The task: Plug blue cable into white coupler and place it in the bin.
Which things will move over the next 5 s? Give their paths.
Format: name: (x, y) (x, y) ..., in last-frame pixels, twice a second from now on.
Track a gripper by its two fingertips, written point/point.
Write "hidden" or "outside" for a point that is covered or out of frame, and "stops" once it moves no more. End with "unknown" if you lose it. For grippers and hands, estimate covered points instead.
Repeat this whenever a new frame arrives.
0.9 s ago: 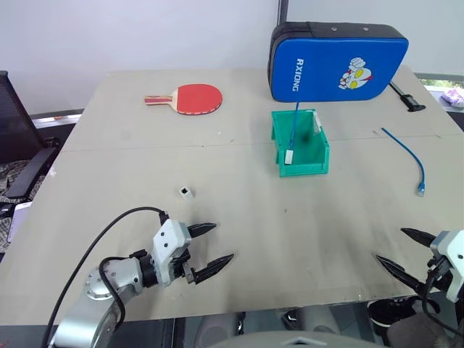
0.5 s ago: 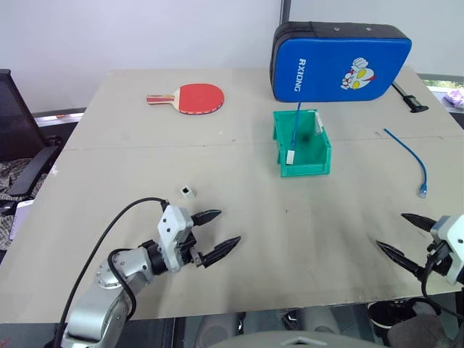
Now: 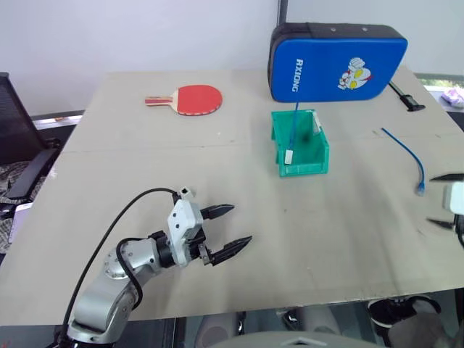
blue network cable: (412, 157) (412, 157) (393, 161) (337, 204) (310, 215) (311, 209) (311, 198) (321, 179) (323, 180) (331, 179) (329, 175)
left gripper: (235, 207)/(252, 236) (237, 207)/(255, 238) (237, 206)/(257, 237) (241, 196)/(259, 226) (243, 200)/(257, 227) (259, 206)/(265, 219) (272, 207)/(274, 211) (284, 192)/(284, 195) (277, 188)/(279, 192) (227, 167)/(239, 179) (203, 172)/(218, 186)
right gripper: (429, 180)/(426, 219) (402, 174)/(419, 189) (386, 187)/(394, 192) (306, 208)/(307, 221) (284, 202)/(280, 232) (325, 220)/(312, 251) (338, 225)/(321, 250) (298, 196)/(289, 203) (294, 182)/(287, 187) (297, 181)/(292, 186) (294, 181)/(291, 184)

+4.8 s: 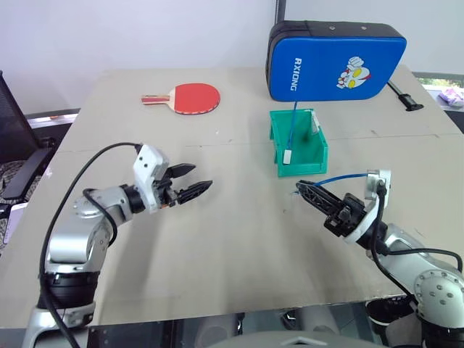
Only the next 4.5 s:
blue network cable: (333, 179) (324, 169) (315, 158) (296, 154) (279, 155) (276, 155) (266, 155) (309, 138) (330, 129) (319, 132)
white coupler: hidden hidden (230, 203) (245, 204) (254, 207) (255, 207) (256, 207) (271, 184) (288, 168) (306, 161)
left gripper: (196, 166)/(213, 181) (213, 181)/(224, 193) (230, 196)/(235, 205) (251, 203)/(254, 212) (258, 204)/(260, 214) (258, 204)/(261, 214) (259, 204)/(262, 214) (247, 191)/(257, 212) (238, 184)/(254, 211) (234, 185)/(254, 212)
right gripper: (299, 181)/(296, 184) (286, 180)/(283, 185) (273, 179)/(270, 185) (259, 185)/(257, 193) (251, 192)/(249, 200) (250, 194)/(249, 201) (248, 196)/(246, 202) (272, 170)/(270, 176) (299, 146)/(292, 153) (329, 126)/(313, 138)

